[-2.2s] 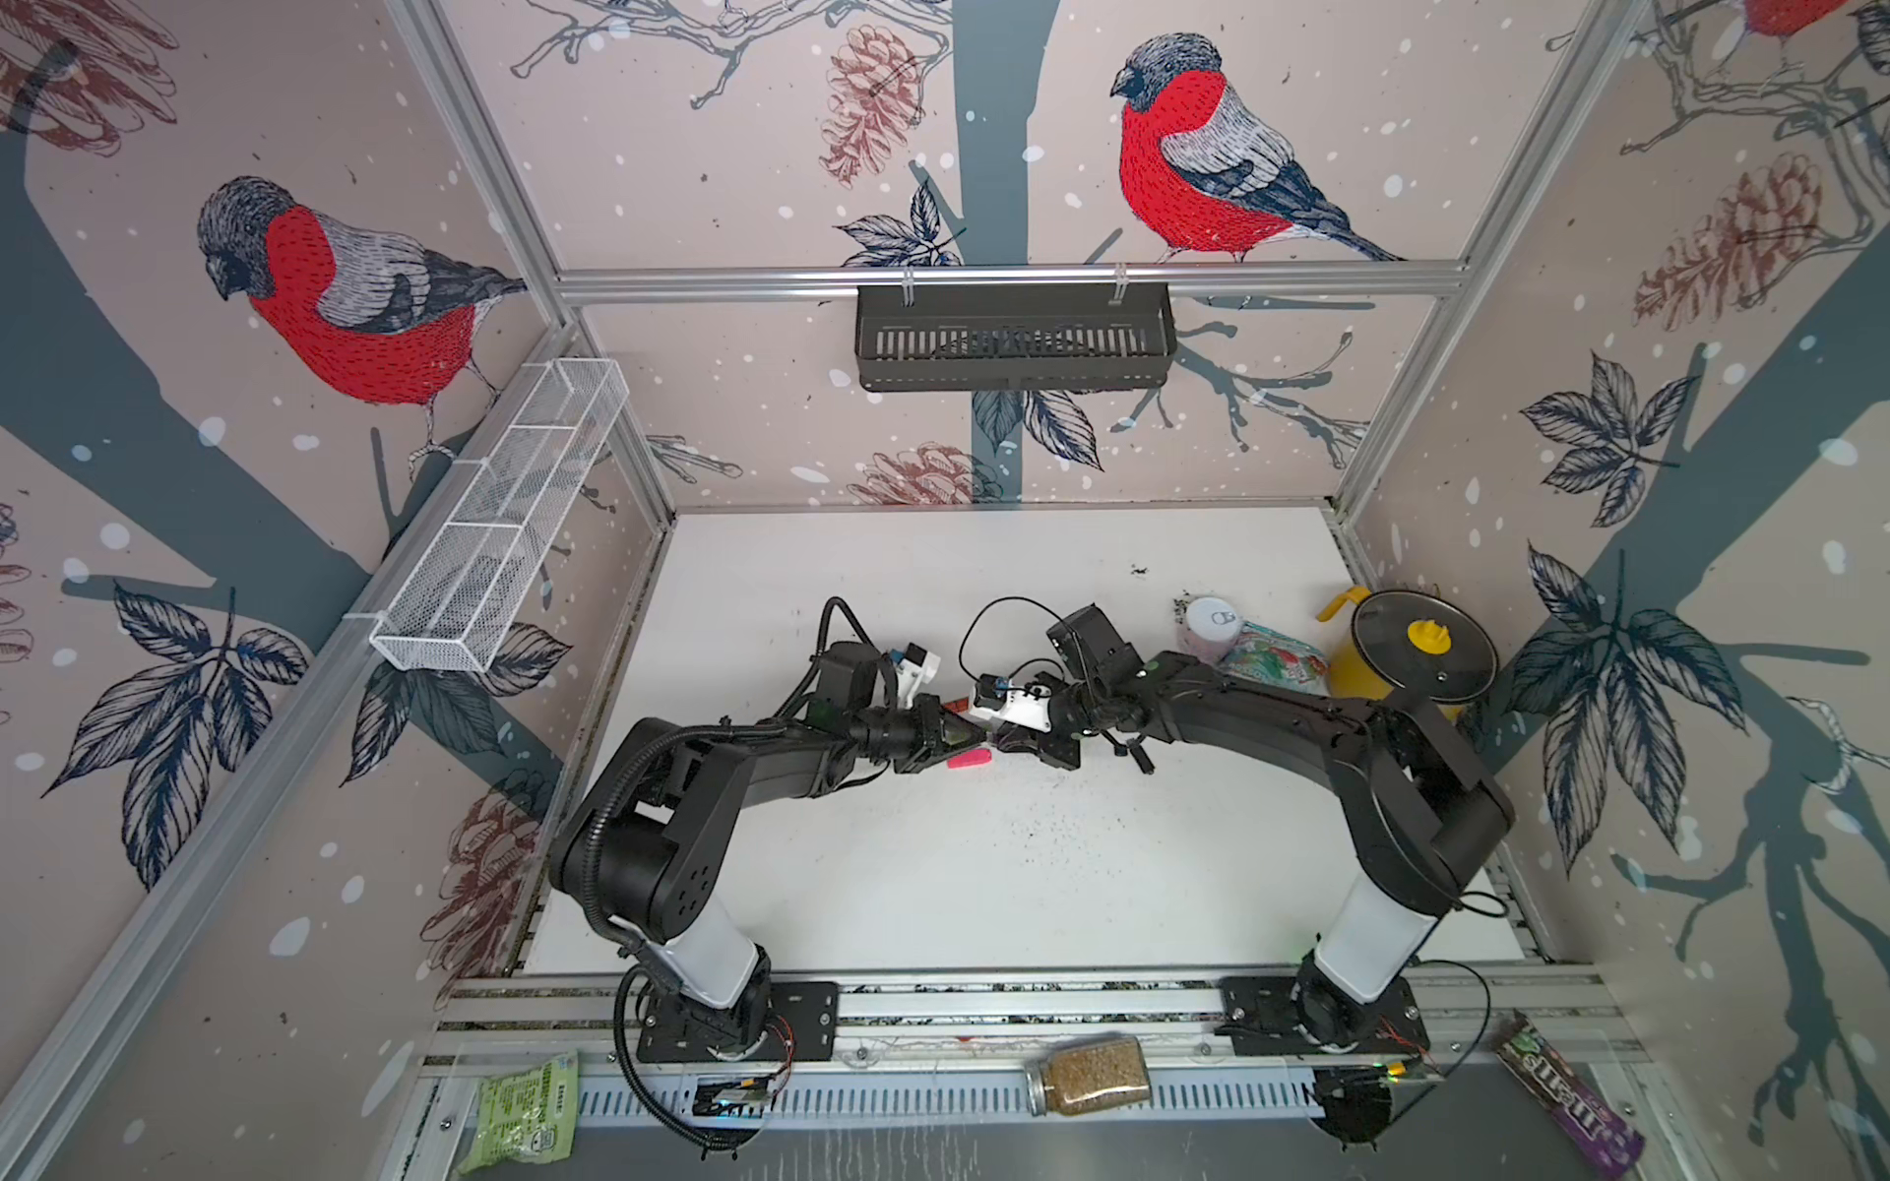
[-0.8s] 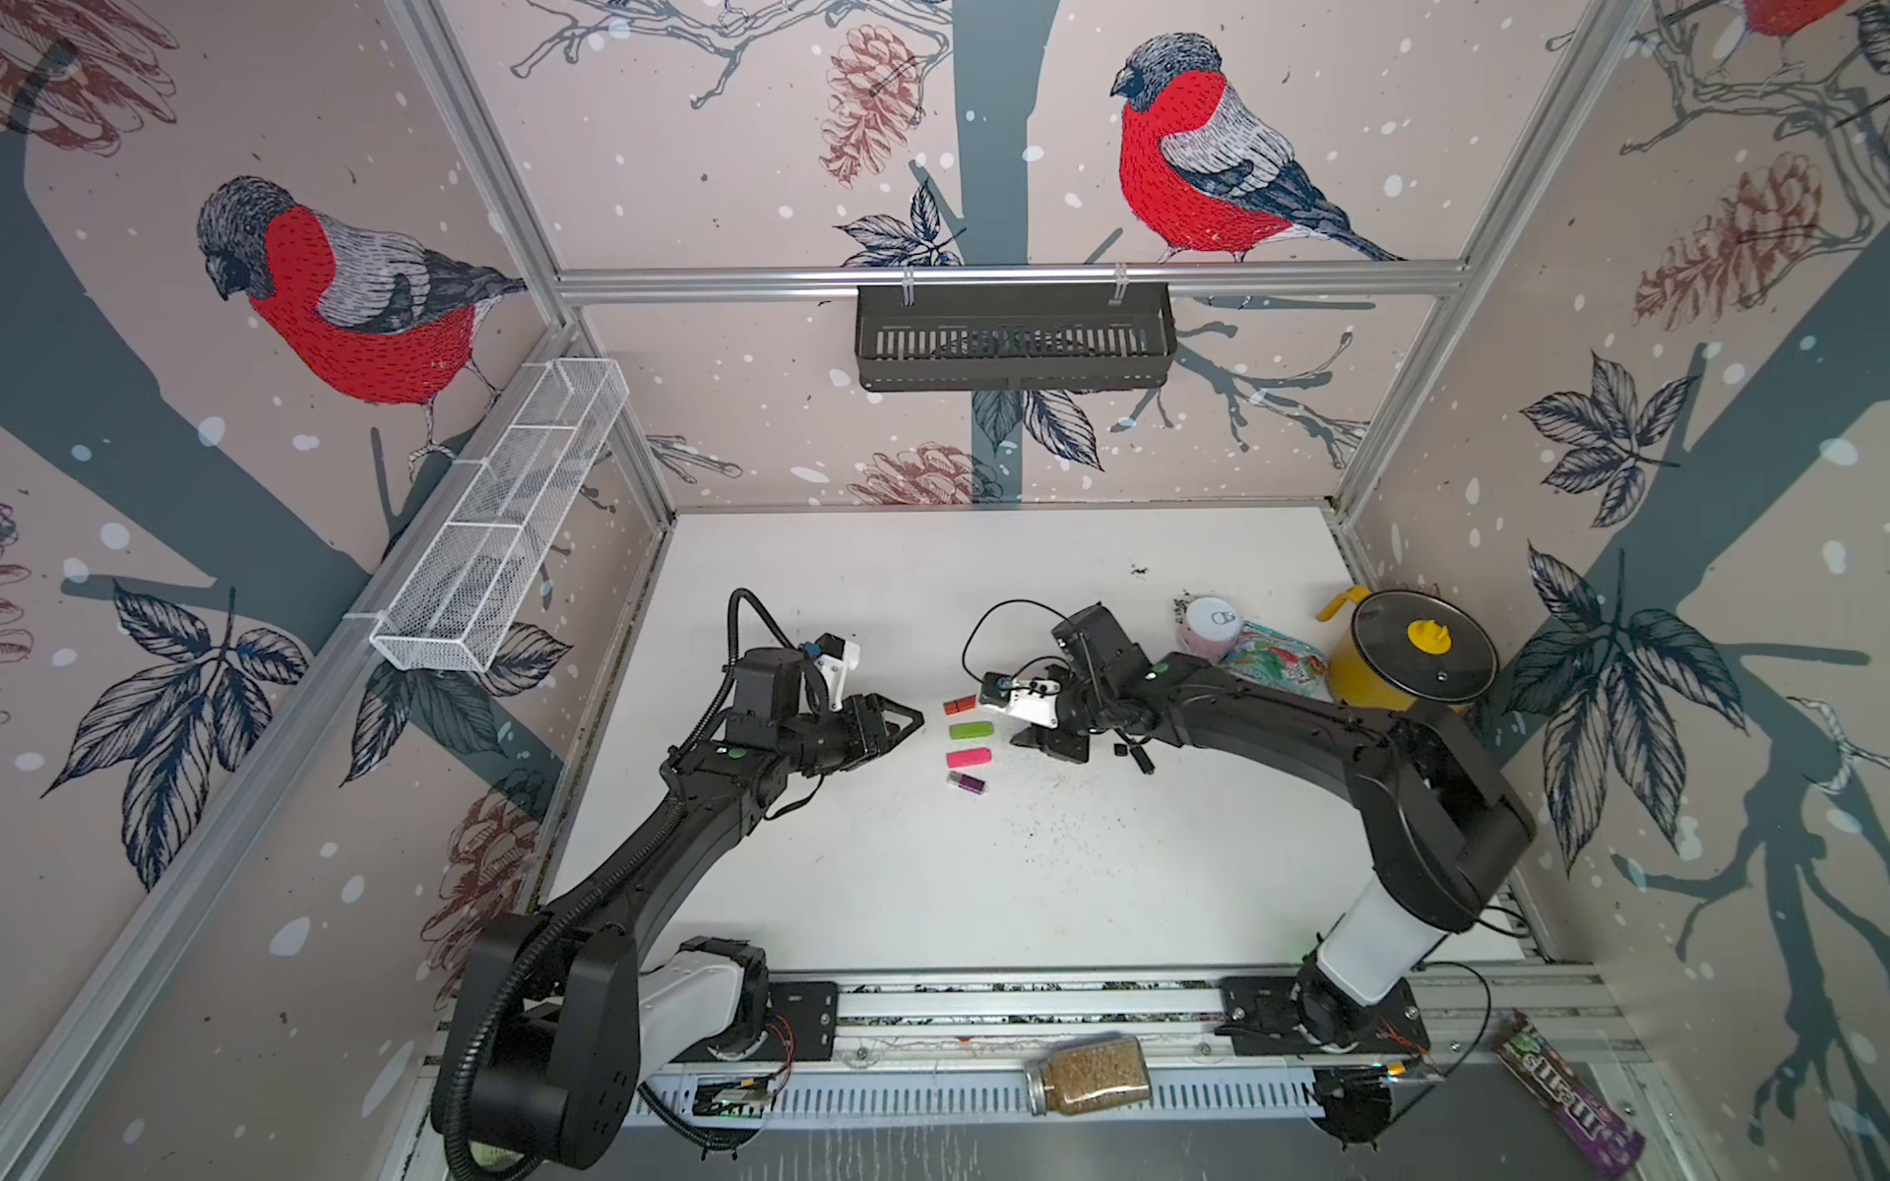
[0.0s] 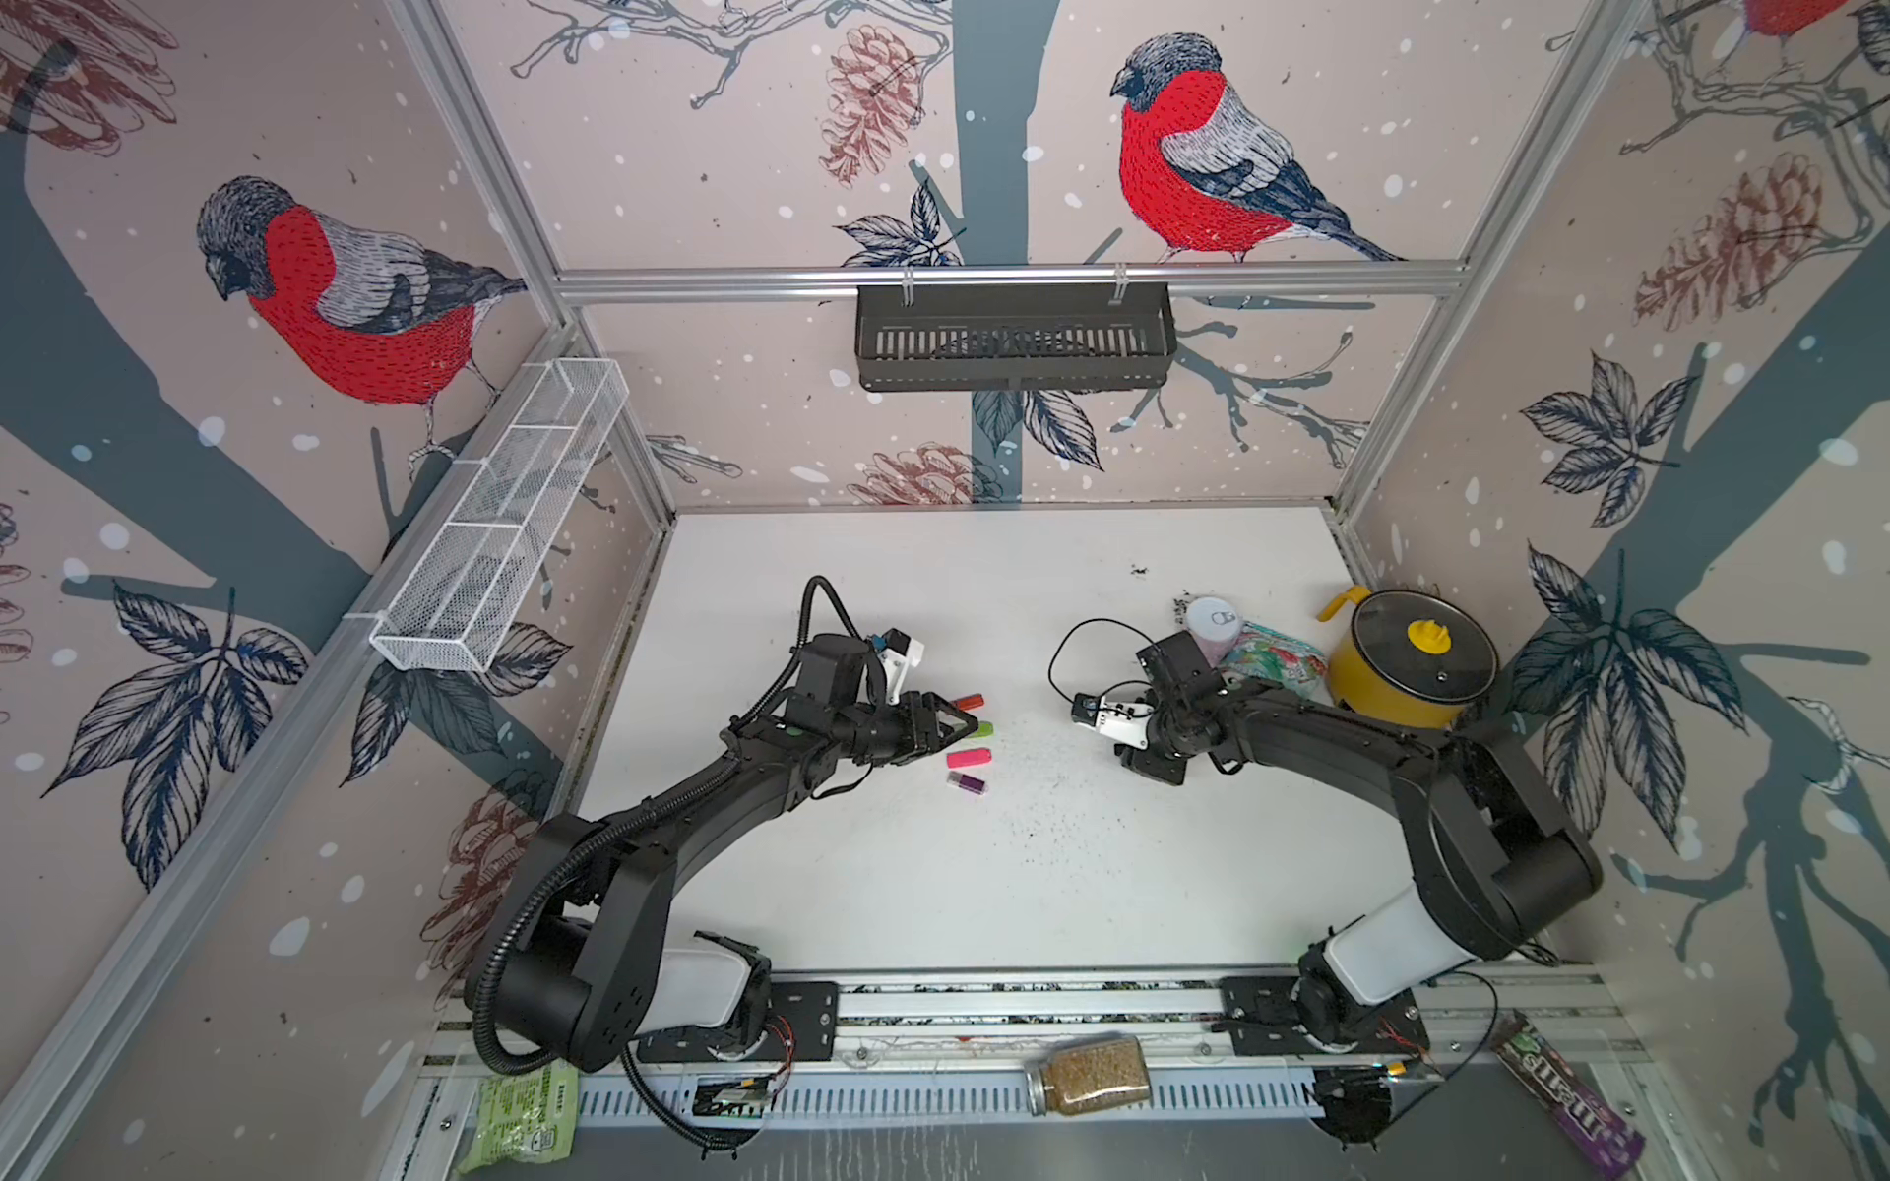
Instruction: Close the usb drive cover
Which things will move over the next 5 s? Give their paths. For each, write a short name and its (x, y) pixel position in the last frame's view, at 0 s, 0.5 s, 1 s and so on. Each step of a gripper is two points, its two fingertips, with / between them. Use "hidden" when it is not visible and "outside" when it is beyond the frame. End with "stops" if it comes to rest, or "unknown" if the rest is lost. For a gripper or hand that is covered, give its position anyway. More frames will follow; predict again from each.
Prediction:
small black USB cap: (1119, 750) (1116, 755) (1110, 766) (1107, 779) (1107, 788) (1107, 791) (1107, 779) (1107, 767) (1107, 751) (1107, 732) (1103, 720)
robot's right gripper: (1126, 762)/(1133, 731) (1130, 750)/(1139, 719) (1104, 754)/(1113, 723) (1102, 771)/(1110, 739) (1113, 782)/(1123, 750) (1119, 807)/(1127, 773) (1110, 779)/(1121, 747) (1117, 770)/(1129, 739) (1112, 751)/(1125, 721) (1127, 741)/(1142, 712) (1107, 727)/(1127, 705)

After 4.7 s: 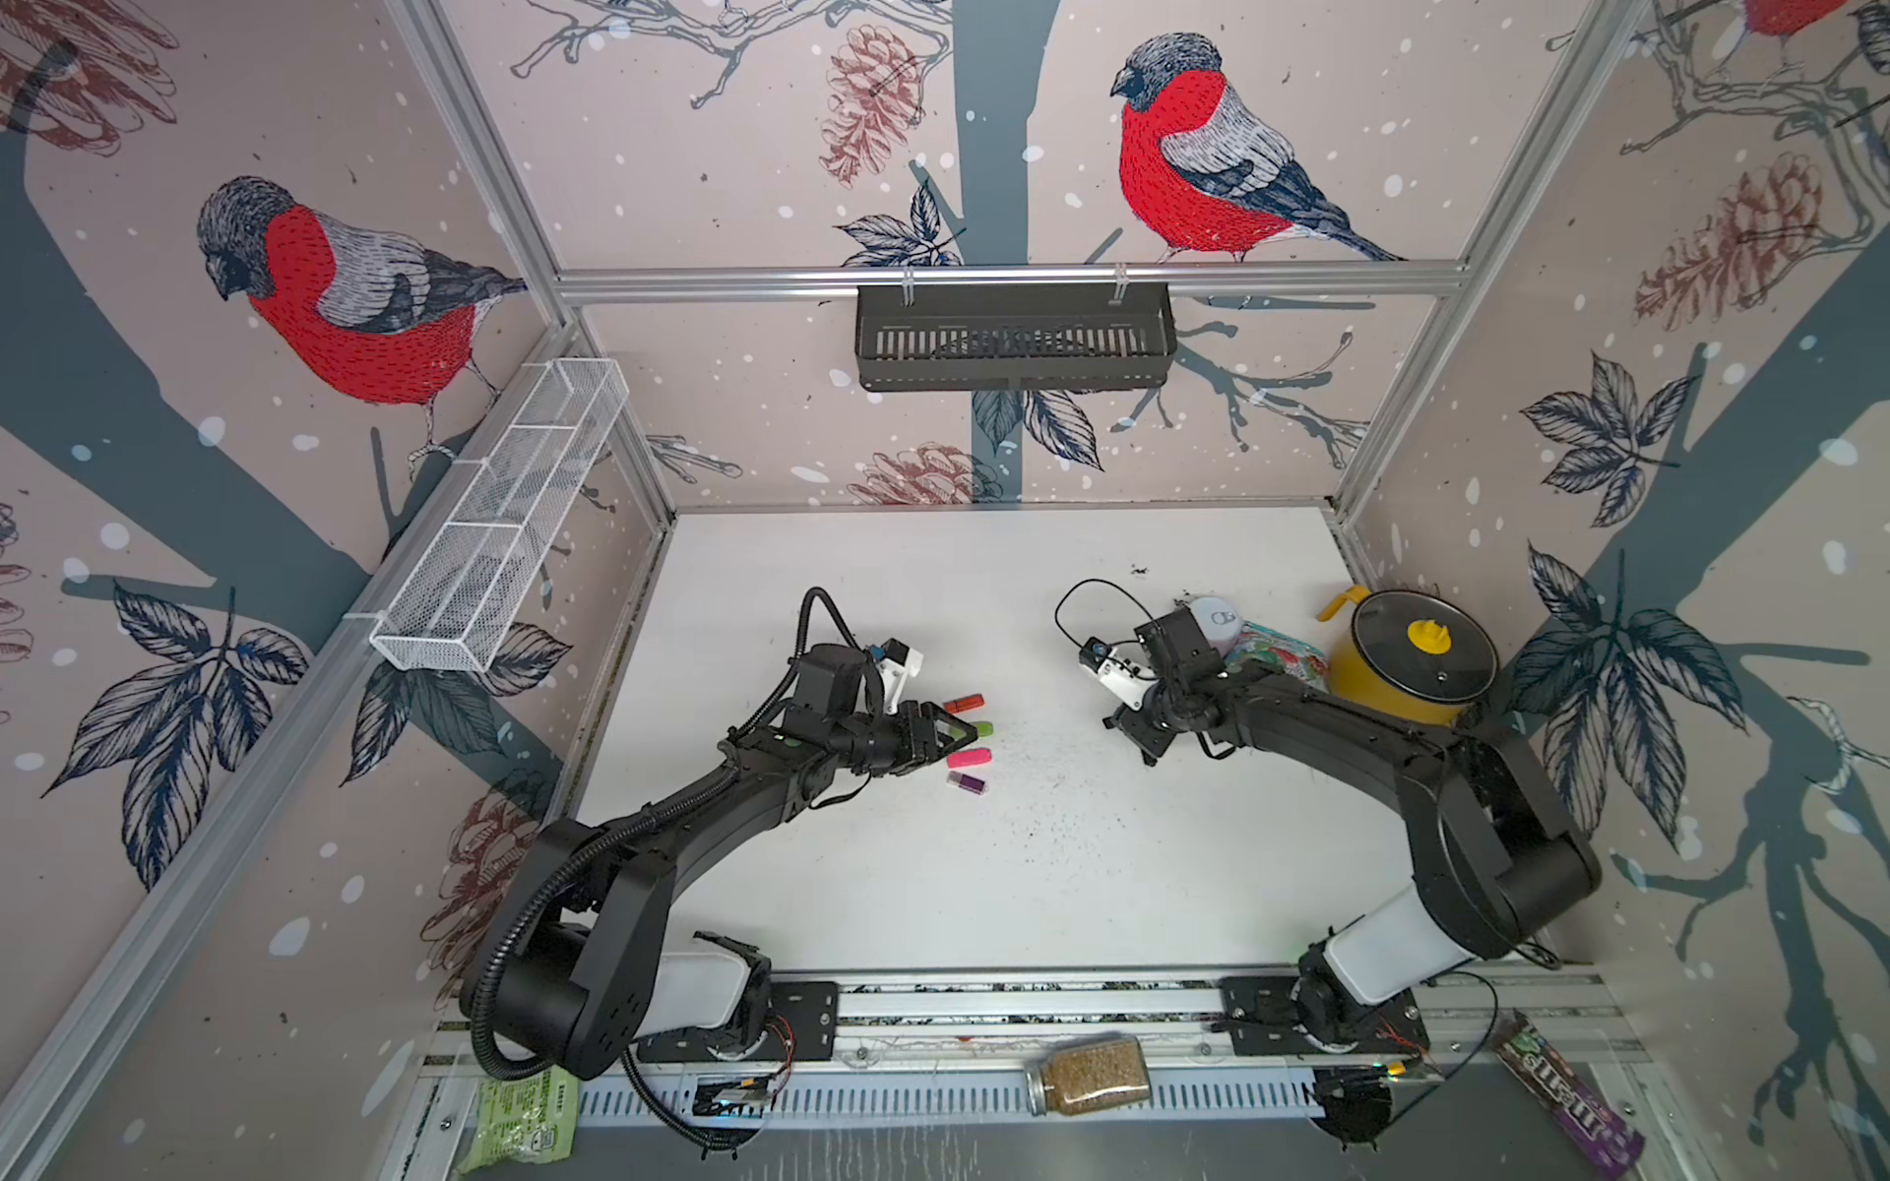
small black USB cap: (1107, 723) (1099, 717) (1096, 720) (1079, 734) (1056, 757) (1065, 748) (1066, 747) (1062, 751) stops
robot's right gripper: (1119, 725)/(1137, 700) (1096, 724)/(1117, 704) (1092, 723)/(1118, 713) (1078, 733)/(1105, 727) (1049, 761)/(1074, 757) (1069, 748)/(1086, 723) (1097, 744)/(1097, 716) (1080, 764)/(1078, 741) (1068, 784)/(1067, 762) (1072, 772)/(1072, 744) (1059, 771)/(1057, 745)

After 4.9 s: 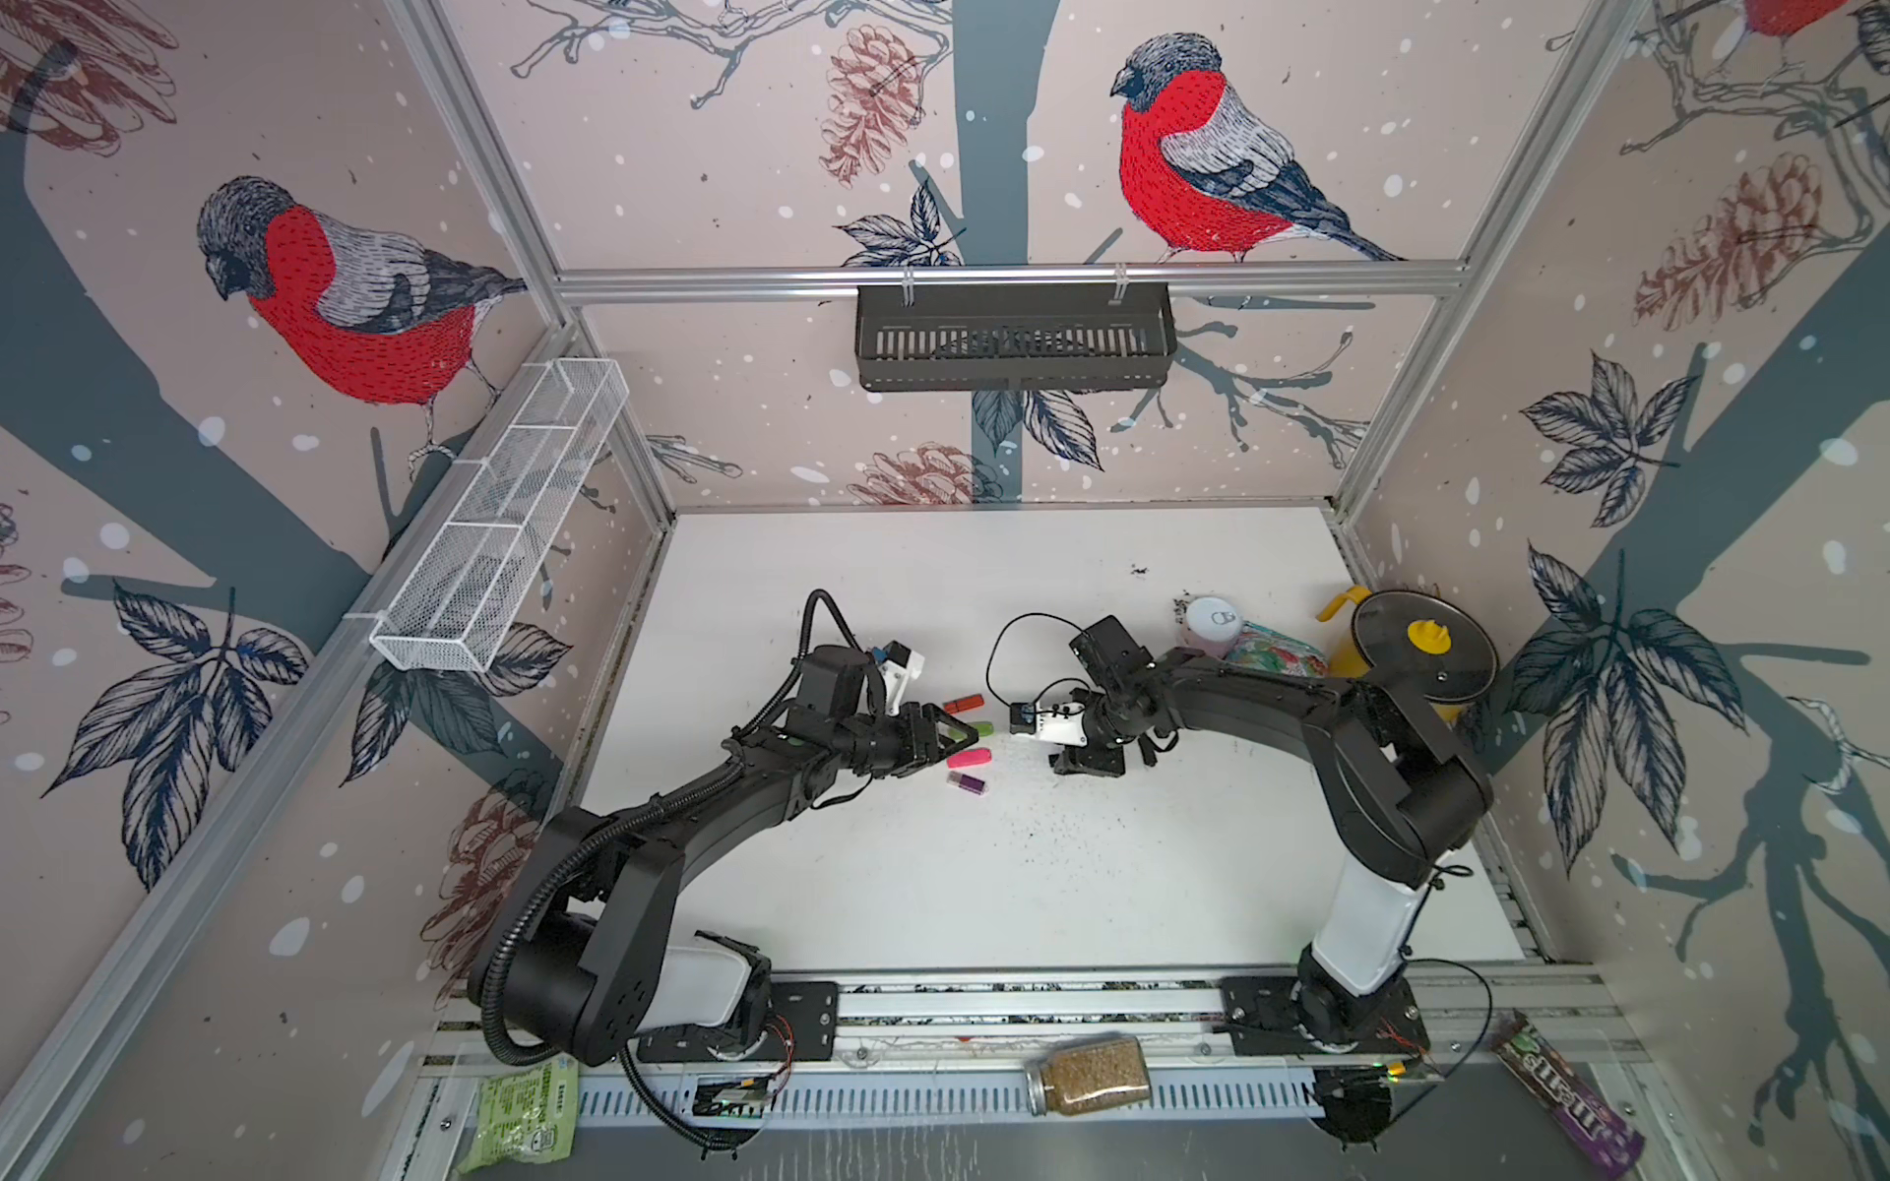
small black USB cap: (1054, 759) (1054, 759) (1054, 756) (1040, 742) (1019, 733) stops
robot's left gripper: (957, 745)/(976, 736) (957, 746)/(976, 737) (957, 746)/(976, 737) (972, 745)/(987, 733) (999, 739)/(1011, 730) stops
robot's right gripper: (1059, 771)/(1058, 744) (1060, 773)/(1058, 754) (1061, 772)/(1060, 759) (1044, 742)/(1045, 729) (1024, 744)/(1025, 731) (1013, 748)/(1014, 735) (1009, 743)/(1011, 730) (1010, 740)/(1012, 722) (1105, 736)/(1118, 709) (1127, 731)/(1156, 723) (1136, 754)/(1162, 750)

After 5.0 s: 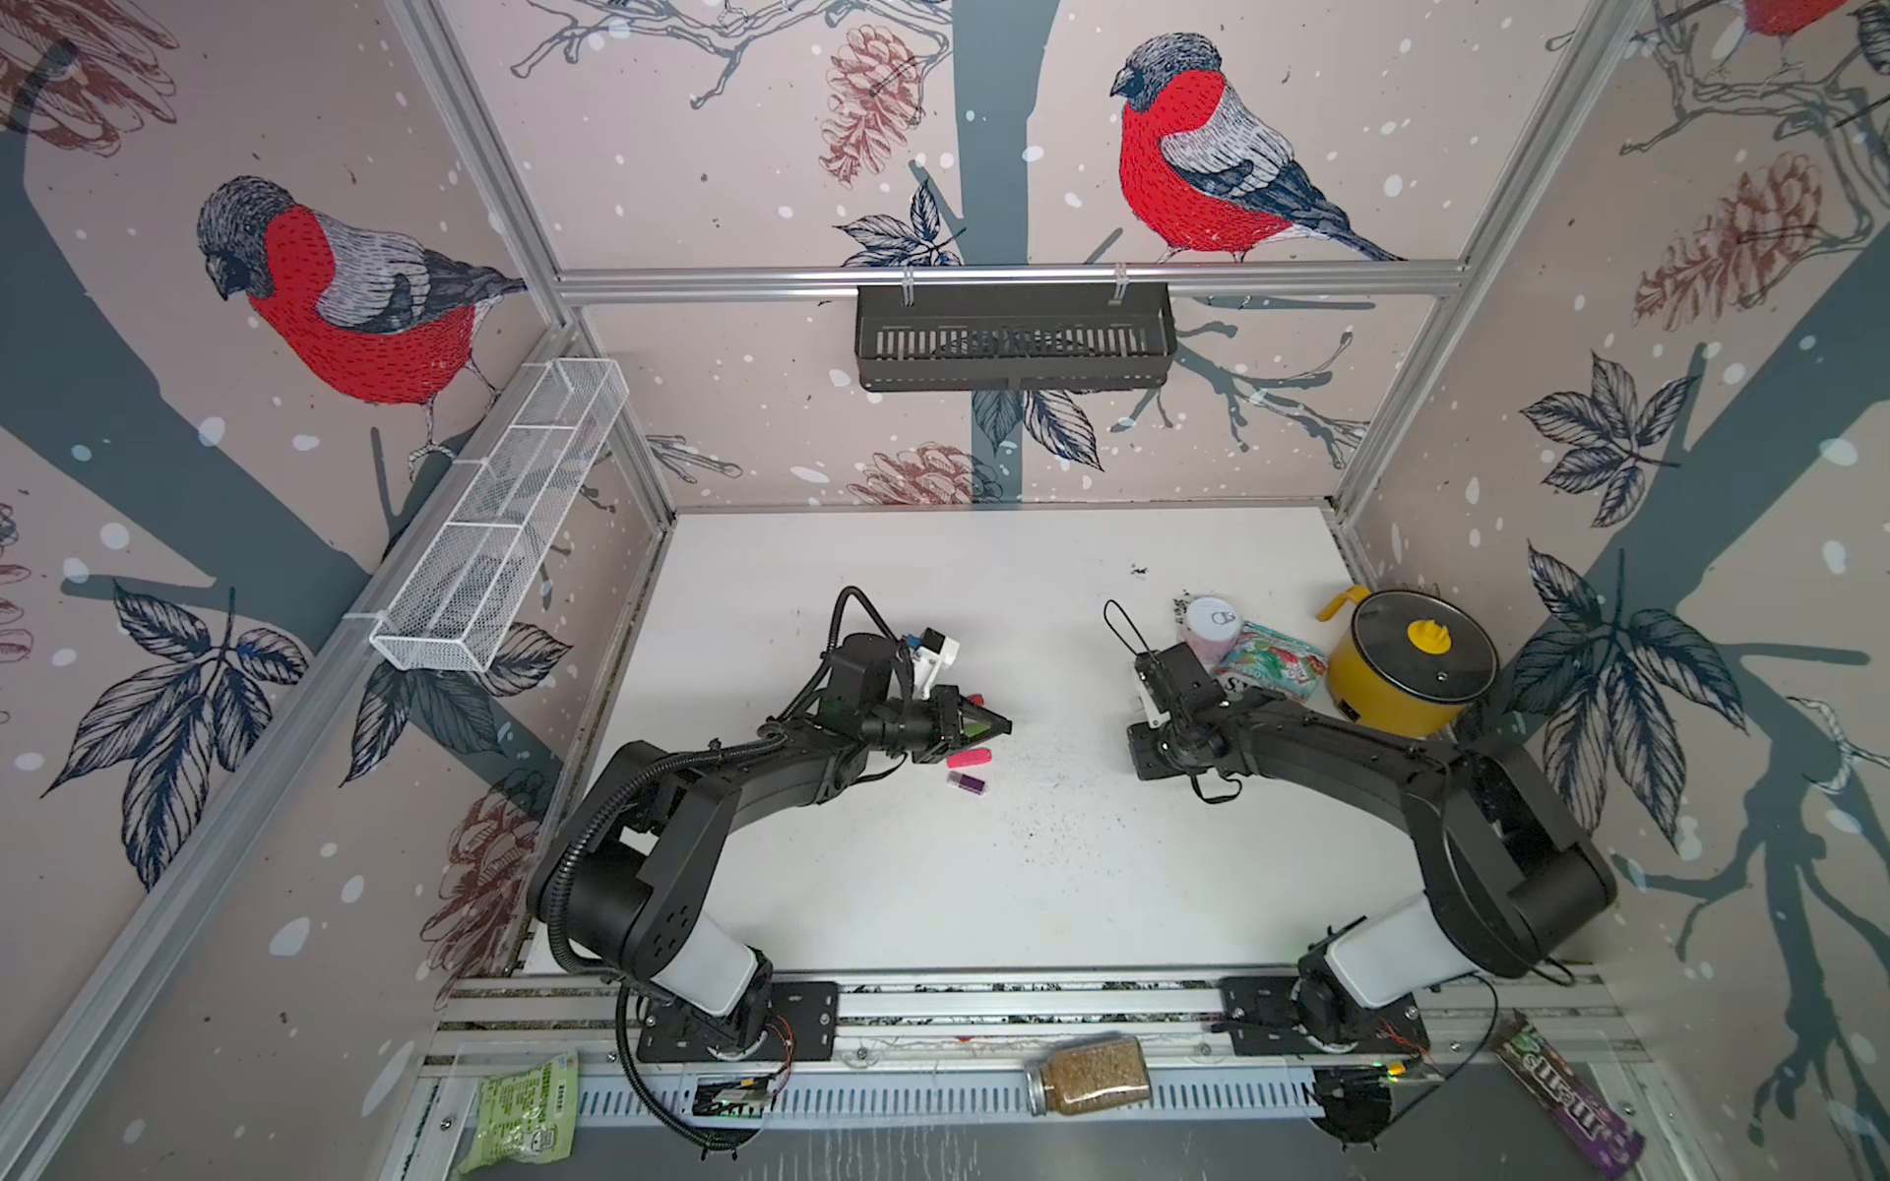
robot's right gripper: (1136, 754)/(1162, 750) (1140, 753)/(1159, 751) (1109, 748)/(1123, 742) (1042, 750)/(1052, 736) (1112, 755)/(1143, 741) (1117, 755)/(1141, 746) stops

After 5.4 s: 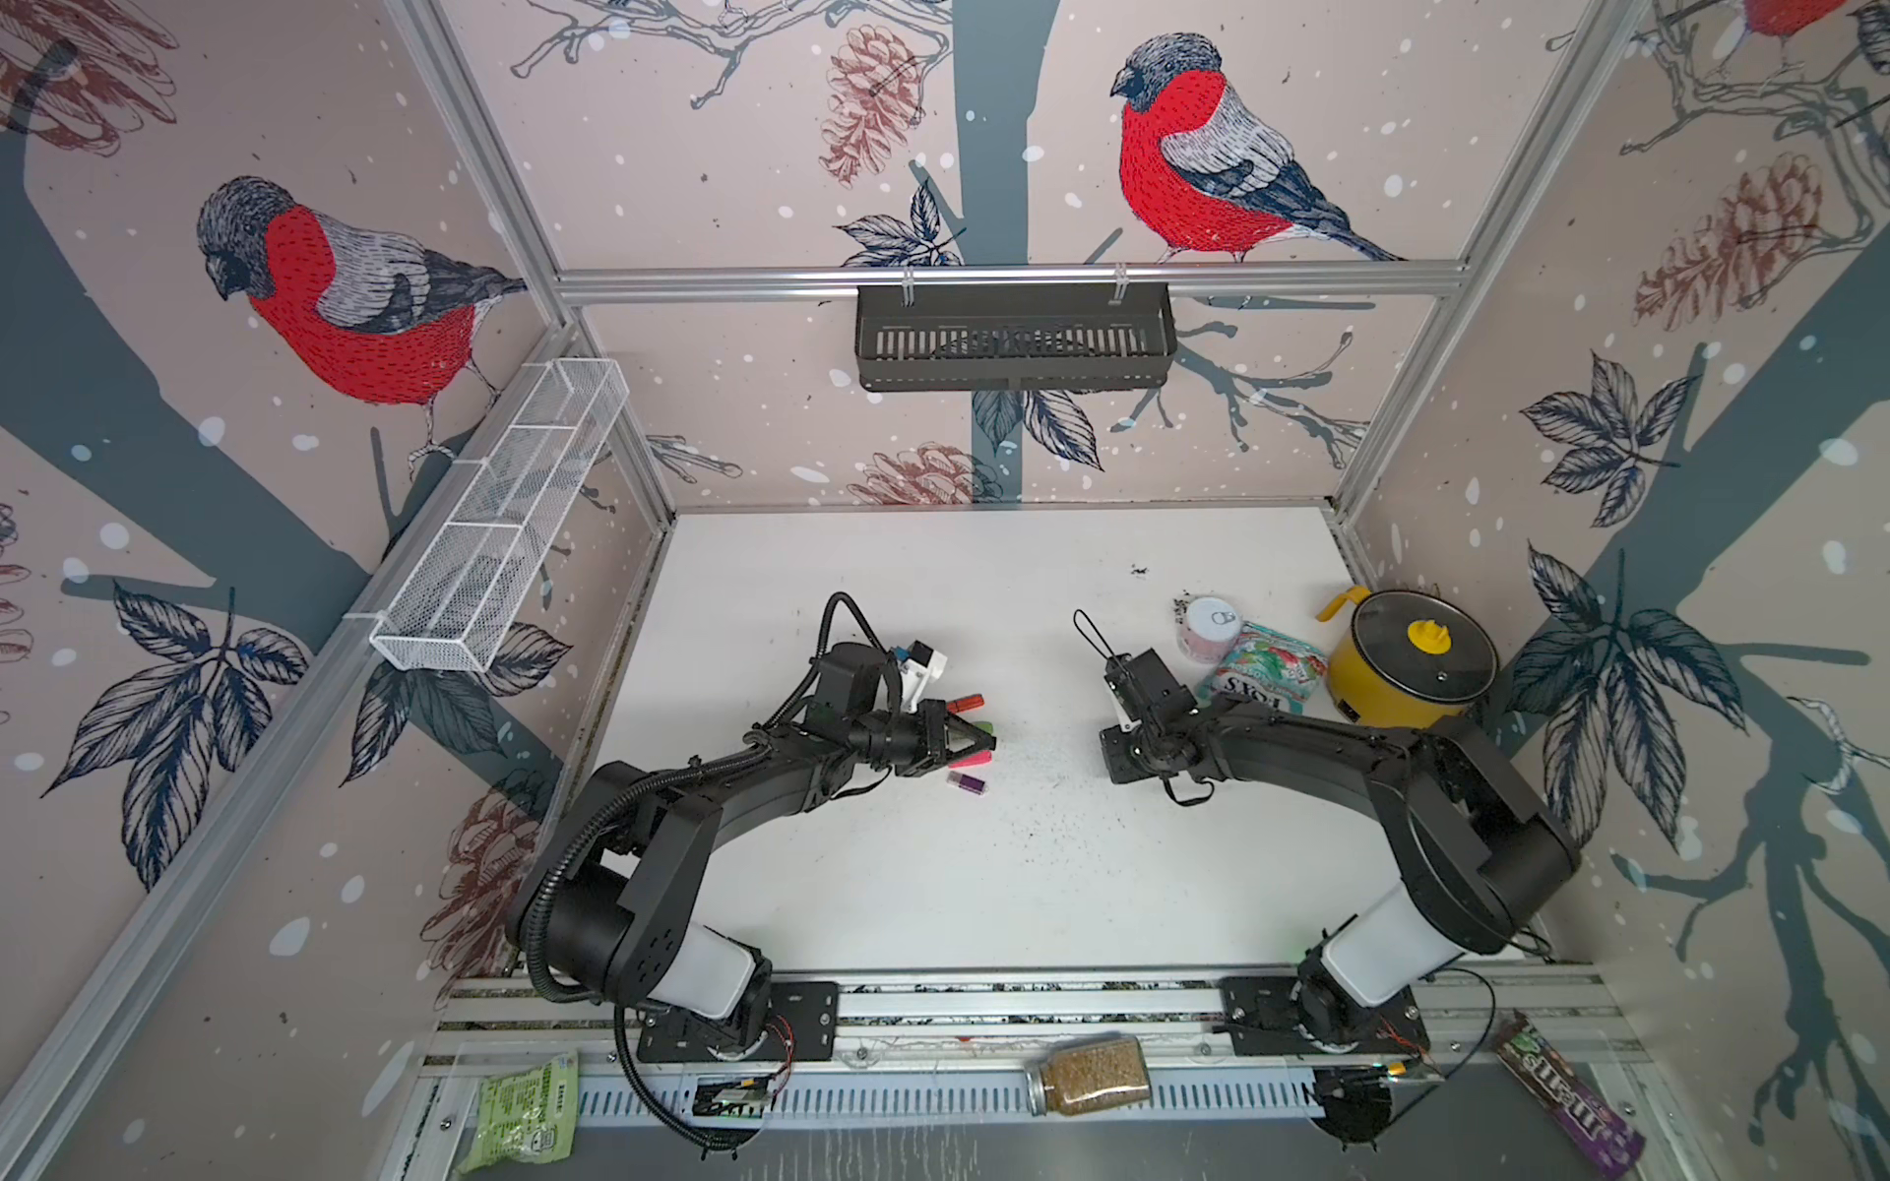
black USB drive: hidden (1073, 756) (1039, 749) (1016, 750) (1013, 750) (1013, 750) (1007, 750) (1000, 749) (994, 746) (986, 744) (969, 750)
robot's right gripper: (1117, 761)/(1127, 759) (1079, 748)/(1087, 742) (1031, 746)/(1037, 738) (1013, 756)/(1018, 747) (1011, 758)/(1016, 748) (1008, 759)/(1013, 749) (1007, 763)/(1011, 753) (1002, 757)/(1005, 747) (996, 757)/(999, 747) (991, 760)/(994, 750) (971, 758)/(974, 748)

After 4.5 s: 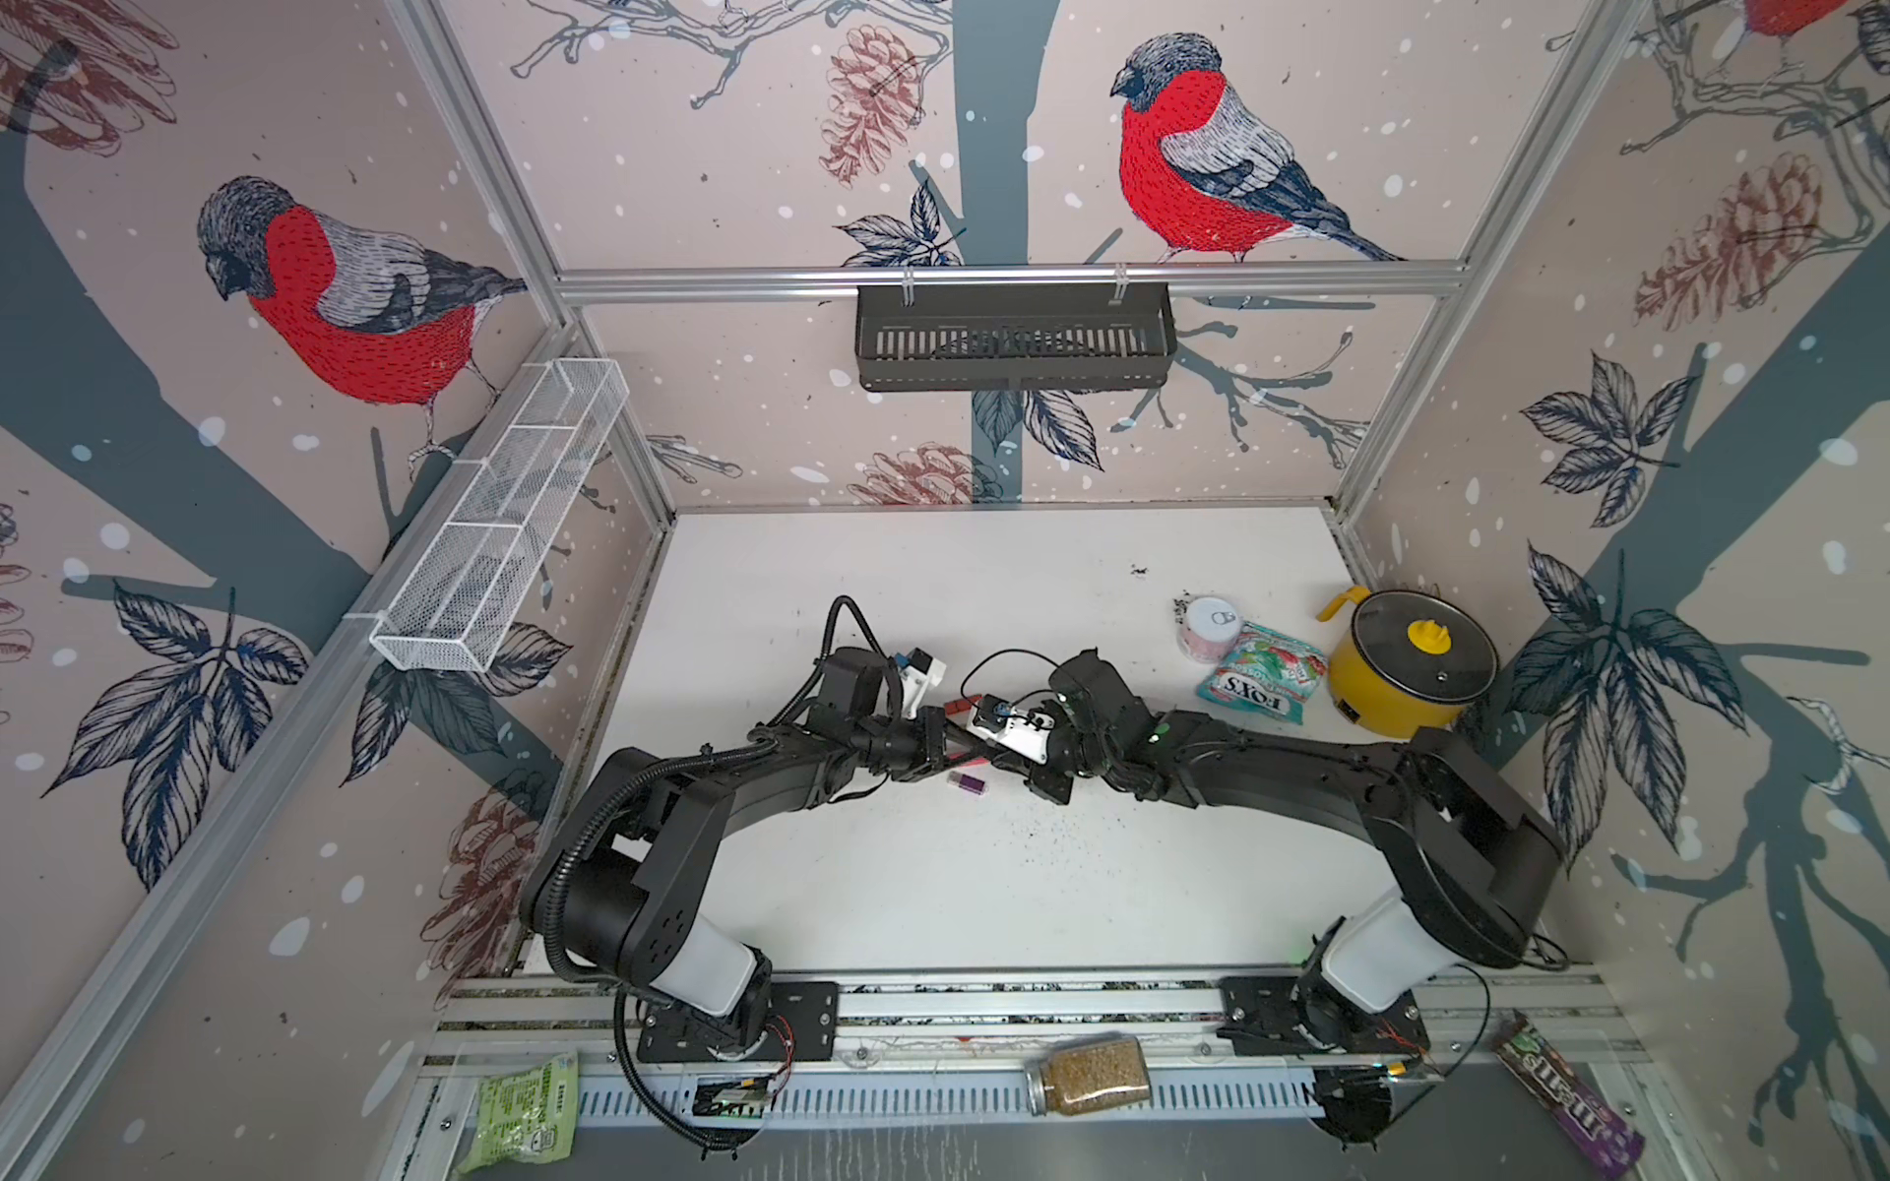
black USB drive: (986, 744) (969, 750) (963, 782) stops
small black USB cap: (974, 738) (957, 744) (954, 779) (954, 797) stops
robot's left gripper: (985, 751)/(987, 751) (955, 743)/(966, 737) (892, 736)/(910, 728) (888, 743)/(906, 732) (888, 750)/(906, 739) (890, 753)/(908, 742) (890, 753)/(908, 742) (900, 748)/(918, 738) (930, 735)/(948, 725) (950, 719)/(968, 710) (956, 717)/(974, 708)
robot's right gripper: (991, 760)/(994, 750) (971, 758)/(974, 748) (969, 792)/(970, 782) (967, 805)/(969, 795) (971, 797)/(973, 787) (968, 810)/(968, 798) (975, 804)/(976, 780) (1074, 725)/(1086, 687) (1153, 701)/(1163, 665) (1152, 706)/(1155, 674) (1141, 705)/(1142, 677)

